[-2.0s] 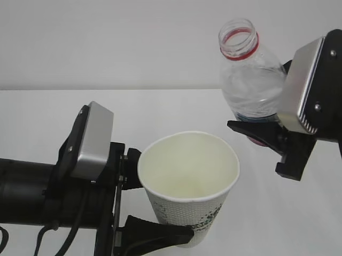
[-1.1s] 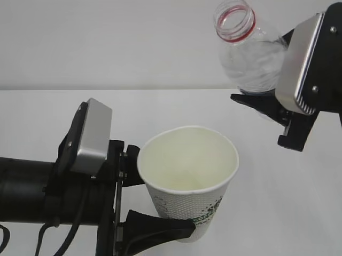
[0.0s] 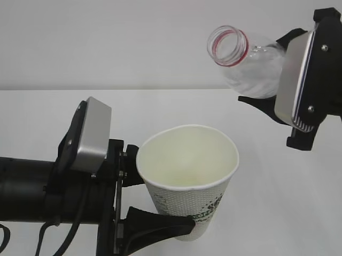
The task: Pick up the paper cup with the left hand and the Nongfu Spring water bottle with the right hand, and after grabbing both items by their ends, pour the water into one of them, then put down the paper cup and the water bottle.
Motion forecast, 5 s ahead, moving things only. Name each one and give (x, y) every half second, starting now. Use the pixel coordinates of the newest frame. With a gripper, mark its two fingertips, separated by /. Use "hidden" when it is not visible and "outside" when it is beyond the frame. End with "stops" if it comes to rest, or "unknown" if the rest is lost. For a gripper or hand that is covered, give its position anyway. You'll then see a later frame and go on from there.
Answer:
clear water bottle with red neck ring: (259, 67) (260, 70) (260, 71) (260, 66) (260, 67) (262, 70) (263, 74) (264, 71) (264, 62) (265, 66) (266, 68)
robot's left gripper: (181, 178)/(189, 218) (181, 179)/(189, 217) (181, 178)/(189, 217) (181, 173)/(191, 209) (185, 180)/(195, 213) stops
robot's right gripper: (244, 98)/(251, 61) (245, 98)/(251, 61) (245, 93)/(251, 55) (245, 92)/(250, 54) (245, 92)/(250, 54) (252, 92)/(256, 55) (256, 95)/(258, 59) (257, 90)/(258, 53) (257, 82)/(258, 44) (258, 83)/(258, 46) (262, 84)/(260, 48)

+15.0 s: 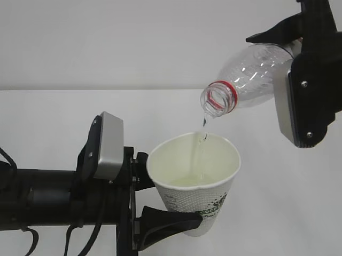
robot's right gripper: (262, 80)/(256, 45) (264, 78)/(258, 43) (264, 78)/(258, 43) (264, 78)/(258, 43) (264, 78)/(258, 43) (264, 78)/(258, 43) (265, 78)/(259, 43) (266, 77)/(260, 42) stops

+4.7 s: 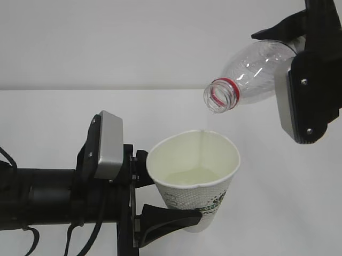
clear water bottle with red neck ring: (262, 68) (262, 68) (263, 67) (264, 66) (263, 67) (261, 68) (259, 70) (259, 69) (258, 69) (257, 68) (255, 65)
robot's right gripper: (267, 76)/(261, 41) (267, 76)/(261, 41) (267, 76)/(261, 41) (270, 74)/(264, 39) (267, 74)/(260, 40) (266, 74)/(259, 40) (266, 74)/(259, 40) (271, 71)/(264, 37) (272, 70)/(264, 37) (263, 76)/(257, 41) (258, 79)/(255, 43)

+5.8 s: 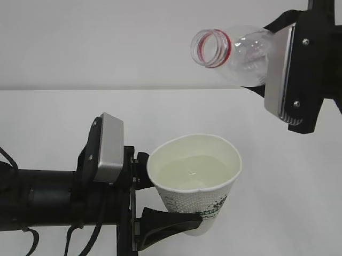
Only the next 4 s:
clear water bottle with red neck ring: (251, 58) (252, 49) (254, 48) (251, 50) (249, 51) (249, 51) (259, 40) (281, 19) (309, 9)
robot's right gripper: (250, 83)/(254, 45) (248, 83)/(256, 46) (244, 84)/(255, 48) (240, 88)/(249, 52) (239, 89)/(248, 54) (238, 88)/(247, 54) (242, 81)/(252, 47) (260, 52)/(276, 14) (285, 43)/(304, 9)

